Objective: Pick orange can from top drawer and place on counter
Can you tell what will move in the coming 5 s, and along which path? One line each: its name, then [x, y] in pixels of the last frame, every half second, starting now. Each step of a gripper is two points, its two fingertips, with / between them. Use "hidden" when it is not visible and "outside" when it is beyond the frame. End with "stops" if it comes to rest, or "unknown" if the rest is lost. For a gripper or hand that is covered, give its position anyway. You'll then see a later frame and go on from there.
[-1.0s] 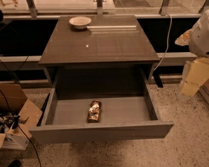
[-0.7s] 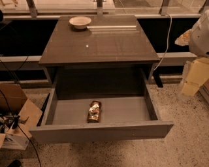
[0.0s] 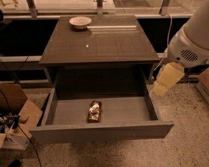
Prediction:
orange can: [94, 112] [94, 112] [94, 112] [94, 112] [94, 112] [94, 112] [94, 112] [94, 112] [94, 112] [96, 112] [99, 111]
robot gripper with yellow fingers: [153, 97]/[166, 52] [145, 97]/[163, 53] [124, 100]/[145, 60] [105, 102]/[129, 66] [99, 102]/[123, 71] [92, 99]/[123, 79] [86, 98]/[122, 93] [83, 102]/[119, 103] [84, 108]/[113, 113] [90, 110]/[105, 113] [92, 108]/[105, 111]

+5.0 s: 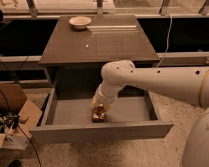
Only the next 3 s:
orange can: [99, 111] [103, 107] [113, 96] [128, 74] [136, 52] [133, 38] [124, 31]
robot gripper with yellow fingers: [92, 108]/[105, 111] [96, 104]/[108, 106] [107, 92]/[117, 96] [122, 71]/[130, 75] [132, 50]/[138, 53] [128, 36]/[135, 39] [121, 30]/[127, 32]

